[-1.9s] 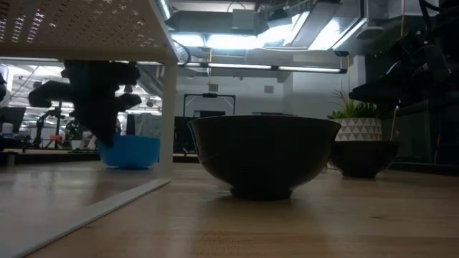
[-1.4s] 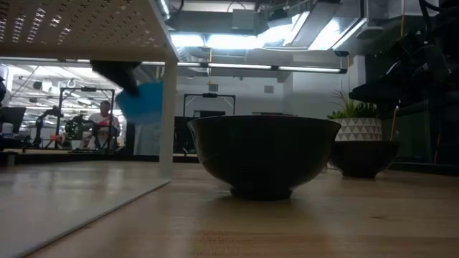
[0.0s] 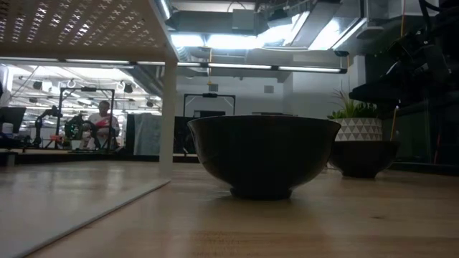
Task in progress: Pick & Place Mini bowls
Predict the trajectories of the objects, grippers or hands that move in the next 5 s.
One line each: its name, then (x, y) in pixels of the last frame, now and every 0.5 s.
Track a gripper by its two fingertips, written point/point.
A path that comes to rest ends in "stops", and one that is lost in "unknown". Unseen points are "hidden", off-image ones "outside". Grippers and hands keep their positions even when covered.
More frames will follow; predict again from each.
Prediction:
robot's left gripper: outside outside outside outside outside outside outside outside outside outside (113, 28)/(113, 28)

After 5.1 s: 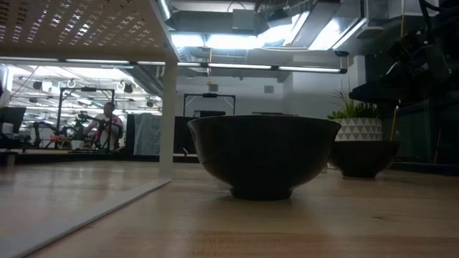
robot's left gripper: (97, 23)/(97, 23) (60, 6)/(59, 6) (63, 17)/(63, 17) outside outside outside outside outside outside outside outside

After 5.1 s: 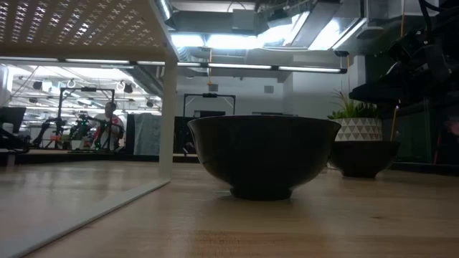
robot's left gripper: outside outside outside outside outside outside (79, 10)/(79, 10) (99, 32)/(99, 32) (116, 52)/(116, 52) (126, 70)/(126, 70) (127, 77)/(127, 77)

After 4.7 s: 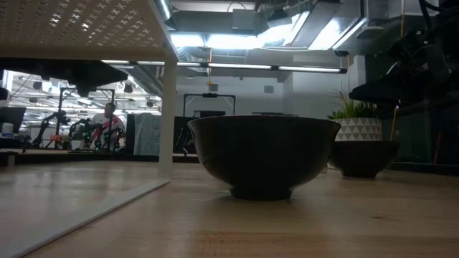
robot's right gripper: (346, 92)/(344, 94) (346, 92)/(344, 94) (346, 92)/(344, 94) (348, 72)/(346, 83) (344, 54)/(342, 66) outside/(325, 3) (273, 22)/(269, 23) (254, 81)/(249, 80) (259, 121)/(252, 117) (264, 133)/(256, 130) (257, 150)/(250, 144)

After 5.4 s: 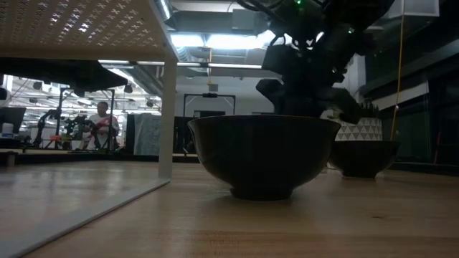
dark mini bowl: hidden (231, 103) (217, 63) (206, 19) hidden hidden hidden hidden hidden hidden hidden
robot's right gripper: (252, 145)/(252, 144) (236, 118)/(236, 118) (206, 46)/(206, 45) outside outside outside outside outside outside outside outside

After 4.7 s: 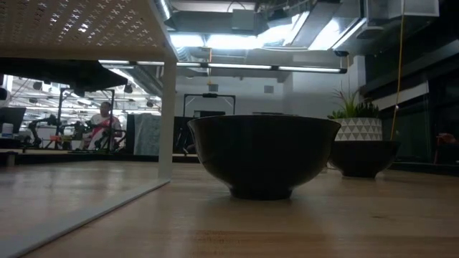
robot's right gripper: outside outside outside outside outside (248, 58)/(247, 64) outside outside/(178, 32) (236, 103)/(221, 109) (257, 154)/(238, 148) (247, 151)/(244, 150)

